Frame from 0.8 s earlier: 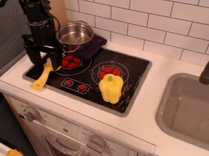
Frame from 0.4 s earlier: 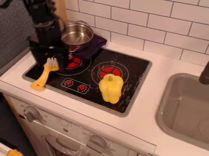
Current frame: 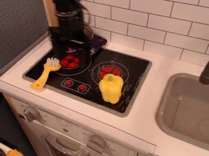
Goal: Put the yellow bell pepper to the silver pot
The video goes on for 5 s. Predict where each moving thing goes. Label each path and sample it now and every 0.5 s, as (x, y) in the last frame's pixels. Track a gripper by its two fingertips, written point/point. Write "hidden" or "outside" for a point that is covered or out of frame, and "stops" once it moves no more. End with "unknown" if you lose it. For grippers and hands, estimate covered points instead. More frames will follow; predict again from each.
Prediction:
yellow bell pepper: (111, 88) (120, 90) (139, 92) (139, 93) (139, 93) (140, 94) (143, 97) (110, 61) (78, 39) (73, 30) (76, 34)
black robot gripper: (59, 60)/(84, 67) (92, 70)/(114, 79) (100, 70)/(121, 82) (119, 77)/(135, 93) (136, 81)/(143, 99) (137, 85)/(139, 102) (143, 89)/(140, 108) (104, 54)/(112, 68) (68, 35)/(85, 45) (65, 28)/(82, 36) (65, 28)/(82, 36)

